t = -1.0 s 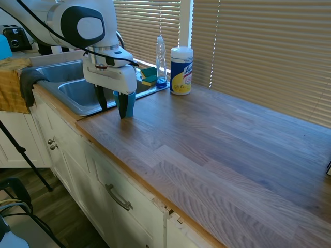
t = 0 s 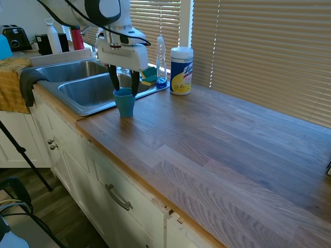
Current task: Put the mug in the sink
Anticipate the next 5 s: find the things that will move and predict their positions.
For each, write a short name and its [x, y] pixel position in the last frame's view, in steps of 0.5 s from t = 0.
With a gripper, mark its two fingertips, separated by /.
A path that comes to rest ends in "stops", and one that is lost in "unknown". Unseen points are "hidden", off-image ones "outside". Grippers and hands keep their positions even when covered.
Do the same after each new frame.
teal mug: [125, 102] [125, 102] [125, 102] [125, 102] [128, 102] [125, 89] [118, 91] [111, 94] [109, 99] [111, 105] hidden
robot gripper: [117, 90]/[134, 96] [122, 97]/[137, 103] [126, 103]/[139, 110] [129, 107]/[138, 113] [133, 111]/[136, 112] [130, 98]/[133, 100] [123, 98]/[126, 100] [116, 100]/[119, 101] [113, 104]/[116, 105] [115, 111]/[117, 112] [112, 111]/[121, 115]

